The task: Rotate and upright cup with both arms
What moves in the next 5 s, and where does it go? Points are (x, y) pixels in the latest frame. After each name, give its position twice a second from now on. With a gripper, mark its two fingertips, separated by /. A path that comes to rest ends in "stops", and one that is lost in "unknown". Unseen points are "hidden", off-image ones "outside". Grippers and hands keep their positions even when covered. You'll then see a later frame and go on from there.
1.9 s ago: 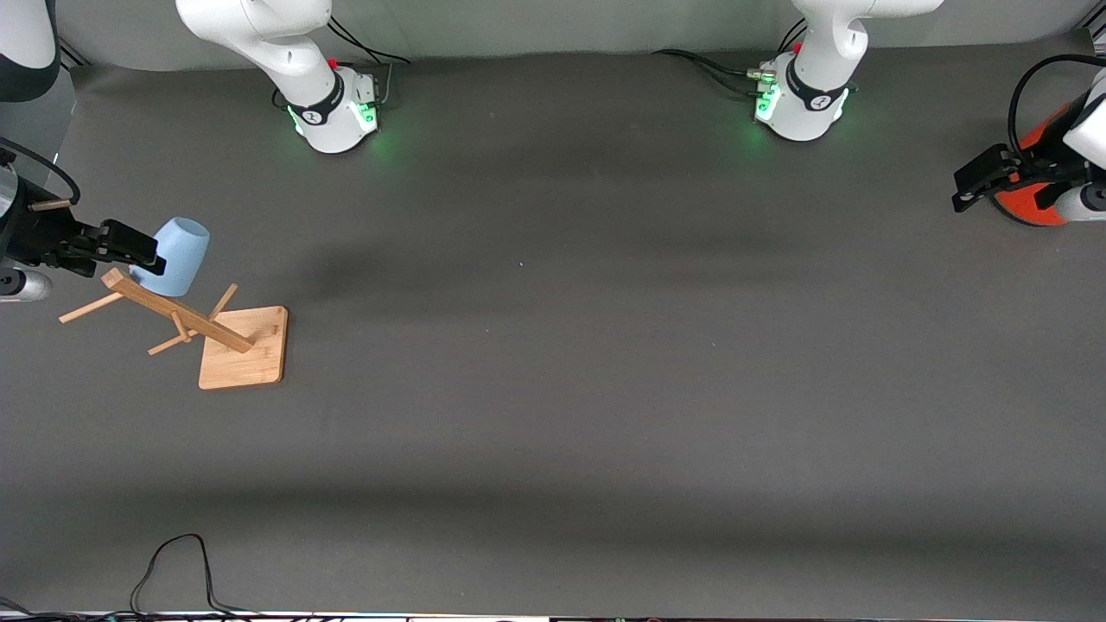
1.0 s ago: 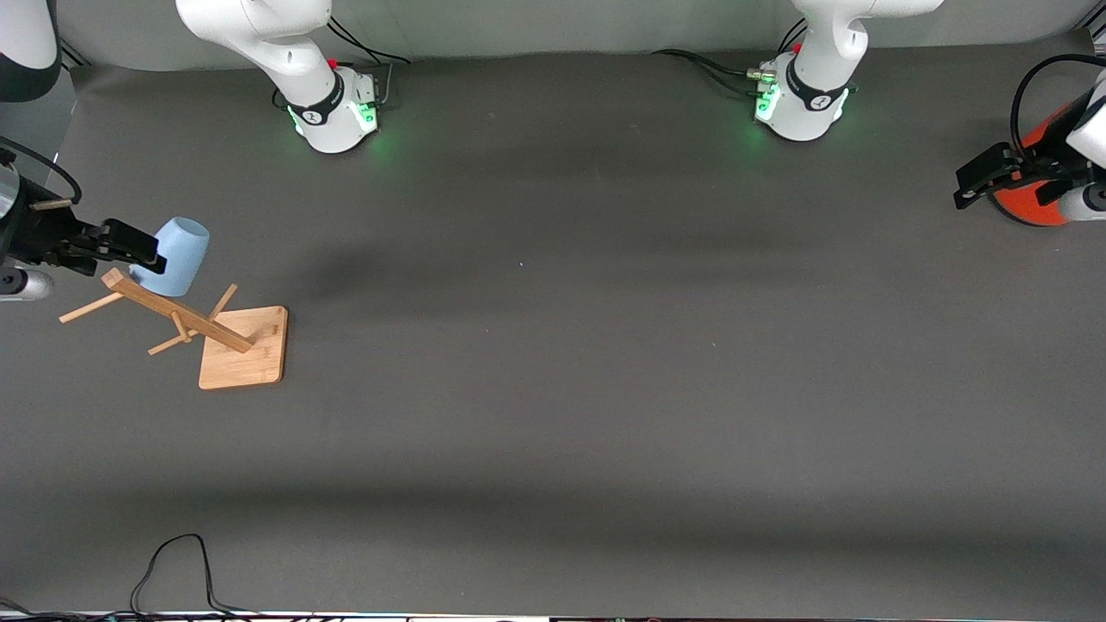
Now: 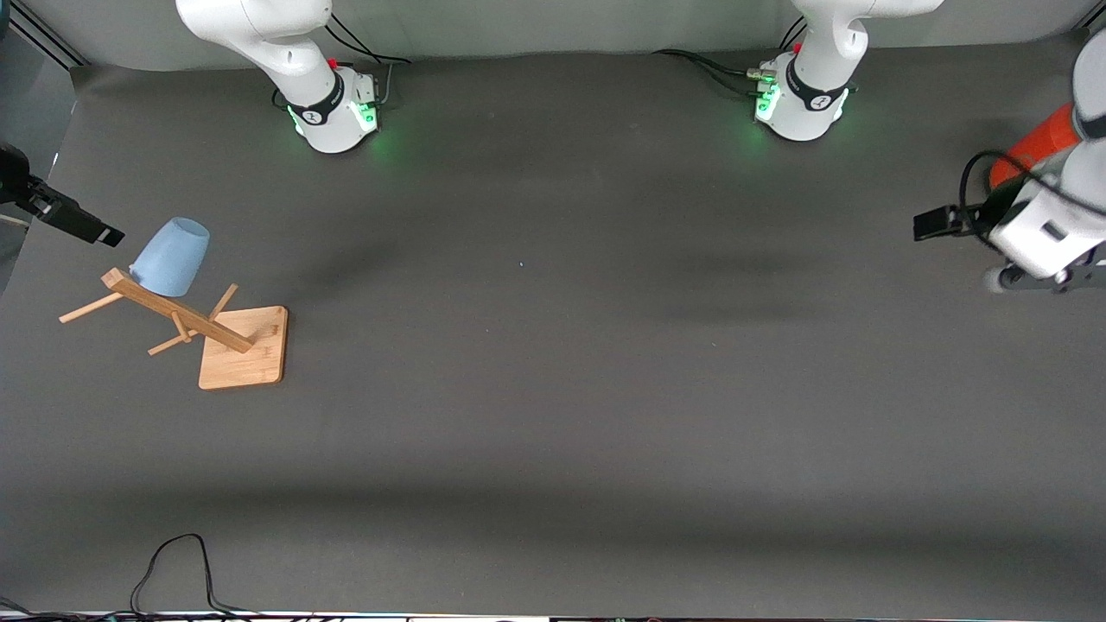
light blue cup: (171, 256) (171, 256) (171, 255) (171, 254) (166, 226) (237, 181) (386, 186) (508, 227) (555, 256) (602, 285) (610, 291)
robot's left gripper: (918, 235)/(985, 232) (905, 274)/(966, 269) (900, 305)/(960, 301) (891, 275)/(953, 269) (841, 281)/(898, 276) (801, 280)/(859, 274) (792, 281)/(849, 272) (783, 288)/(839, 277) (781, 309)/(835, 299) (769, 318)/(822, 308) (757, 318)/(809, 308)
robot's right gripper: (75, 209)/(118, 240) (123, 237)/(159, 270) (156, 250)/(188, 282) (164, 253)/(191, 280) (150, 229)/(179, 256) (214, 170)/(242, 204) (379, 160)/(400, 203) (527, 221)/(537, 265) (592, 253)/(596, 291) (595, 274)/(597, 309) (599, 278)/(600, 313)

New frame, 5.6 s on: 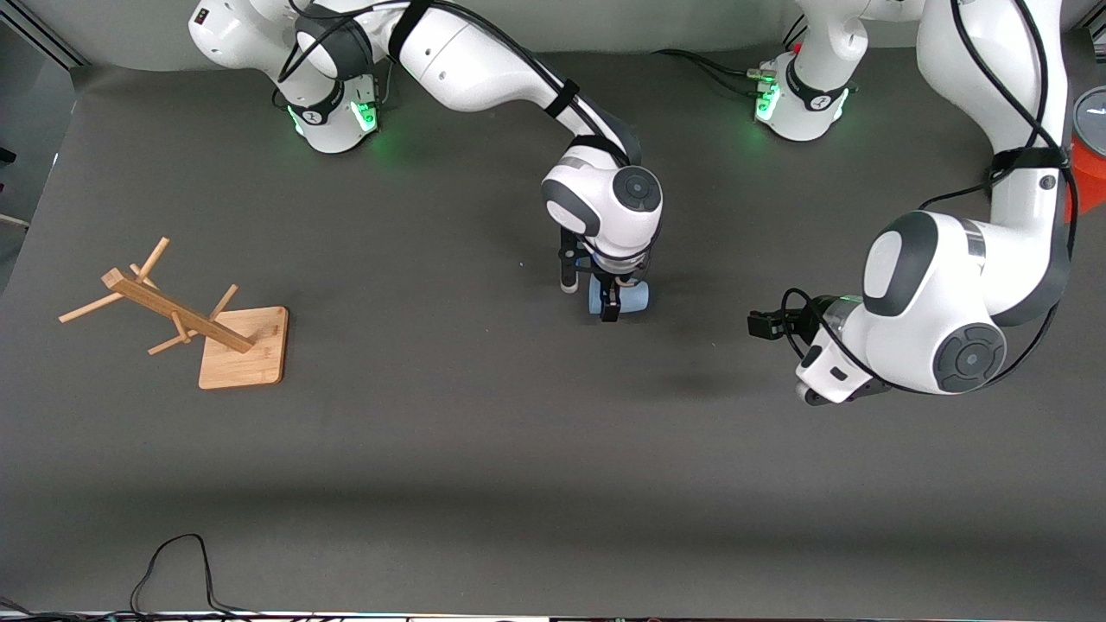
light blue cup: (617, 295) (617, 295) (617, 295) (617, 295) (617, 295) (617, 295) (617, 295) (617, 295) (615, 294) (608, 307) (598, 336)
robot's left gripper: (754, 317)/(806, 308) (749, 319)/(800, 309) (712, 318)/(763, 307) (642, 303)/(690, 289) (576, 288)/(621, 276) (574, 304)/(614, 300) (585, 299)/(614, 305) (600, 300)/(613, 306) (610, 306)/(612, 308) (605, 314)/(608, 316) (609, 344)/(614, 345)
robot's right gripper: (602, 276)/(604, 316) (595, 254)/(598, 298) (509, 226)/(525, 277) (368, 241)/(399, 293) (241, 263)/(286, 308) (140, 276)/(190, 310) (109, 286)/(167, 296) (84, 297)/(150, 294) stops

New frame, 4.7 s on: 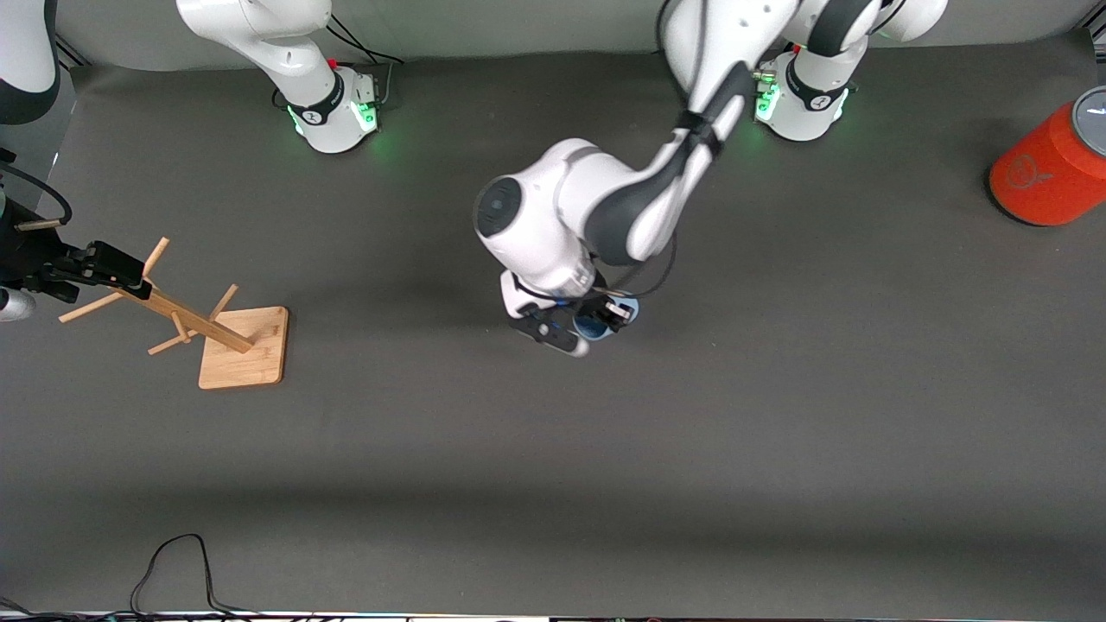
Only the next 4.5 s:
light blue cup: (605, 313) (591, 358) (591, 361) (596, 352) (594, 344) stops
robot's left gripper: (612, 327)/(616, 328) (609, 364)/(614, 364) (607, 366)/(611, 366) (609, 357)/(613, 357) (605, 354)/(610, 354) (592, 353)/(635, 352) (594, 349)/(643, 345) (624, 332)/(681, 326) (762, 312)/(828, 306) (885, 255)/(955, 250)

